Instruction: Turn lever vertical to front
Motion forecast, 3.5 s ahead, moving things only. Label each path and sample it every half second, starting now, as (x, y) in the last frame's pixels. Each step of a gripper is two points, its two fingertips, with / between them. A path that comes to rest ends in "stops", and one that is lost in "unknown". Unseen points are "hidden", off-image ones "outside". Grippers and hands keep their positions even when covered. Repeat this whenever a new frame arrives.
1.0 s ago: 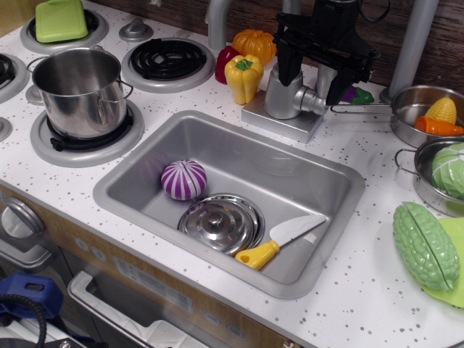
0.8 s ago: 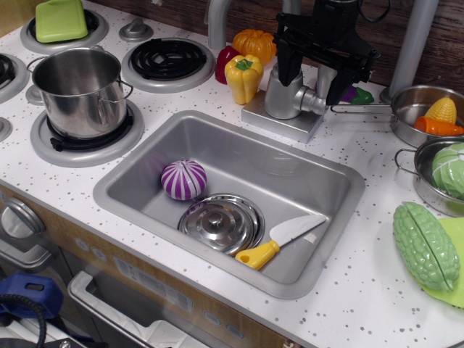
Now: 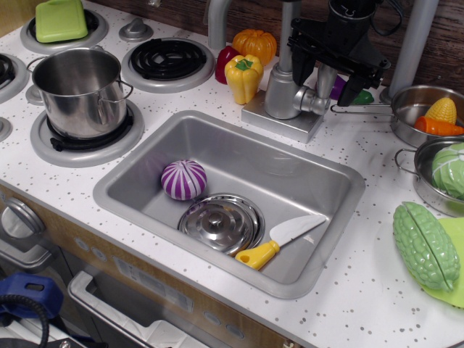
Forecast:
gray faucet lever: (324, 83) (324, 83) (324, 83) (322, 86) (318, 92) (312, 112) (312, 116) (312, 116)
black robot gripper: (299, 86)/(342, 107) (309, 67)/(348, 86) (315, 66)/(344, 80) (315, 72)/(337, 83) (300, 99)/(324, 109) (296, 118)/(318, 126) (295, 123)/(318, 130) (282, 117)/(327, 132)

